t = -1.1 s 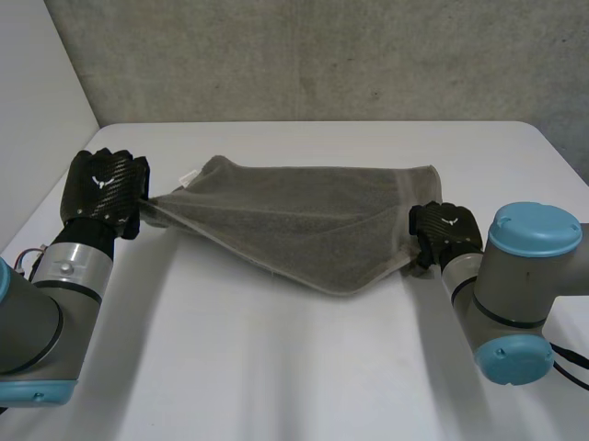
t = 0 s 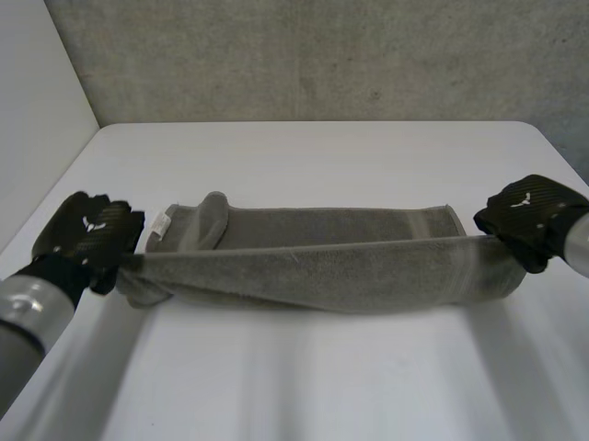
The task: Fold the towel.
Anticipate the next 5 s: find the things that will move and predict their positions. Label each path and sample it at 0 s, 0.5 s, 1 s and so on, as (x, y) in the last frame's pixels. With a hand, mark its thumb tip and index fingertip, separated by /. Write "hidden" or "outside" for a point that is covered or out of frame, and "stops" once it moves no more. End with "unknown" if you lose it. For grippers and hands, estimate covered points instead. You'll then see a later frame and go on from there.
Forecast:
gray towel: (322, 261) (309, 161) (294, 107) (297, 229) (302, 235) (306, 240) (306, 240) (306, 240) (306, 240) (306, 238) (311, 258)
left hand: (122, 266)/(137, 239) (147, 213)/(161, 193) outside (152, 264)/(167, 236) (145, 276)/(168, 233) (139, 288)/(168, 233) (135, 302)/(166, 248) (134, 311)/(167, 260) (147, 300)/(177, 253) (149, 282)/(169, 252) (132, 282)/(147, 264)
right hand: (504, 244)/(482, 227) (490, 206)/(470, 189) outside (449, 269)/(436, 253) (473, 272)/(460, 255) (491, 275)/(478, 257) (490, 276)/(477, 258) (490, 277)/(477, 259) (489, 279)/(476, 261) (489, 281)/(475, 262) (510, 306)/(488, 284)

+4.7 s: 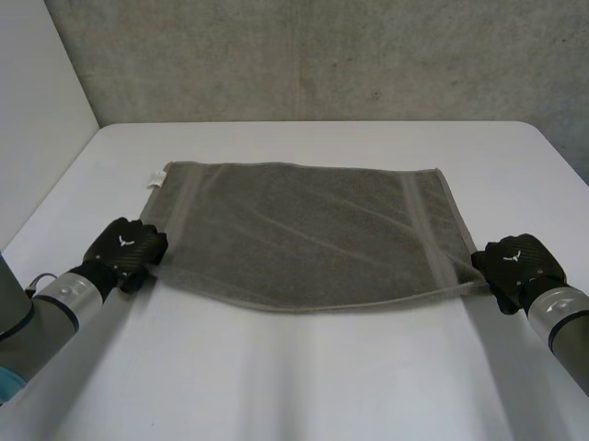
gray towel: (306, 236) (314, 273) (318, 261) (323, 236) (318, 240) (315, 243) (343, 247) (370, 249) (342, 252) (339, 255) (330, 257)
left hand: (147, 273)/(161, 253) (122, 289)/(138, 272) (151, 268)/(165, 244) (179, 205)/(190, 187) (147, 231)/(169, 179) (127, 254)/(154, 173) (141, 263)/(159, 179) (141, 267)/(159, 182) (149, 267)/(168, 182) (225, 248)/(249, 160) (222, 206)/(243, 106)
right hand: (489, 282)/(475, 263) (525, 322)/(497, 298) (500, 235)/(480, 216) (460, 179)/(449, 160) (483, 228)/(466, 184) (500, 269)/(480, 215) (497, 277)/(482, 246) outside (285, 208)/(270, 179) (383, 261)/(363, 219) (399, 237)/(384, 201)

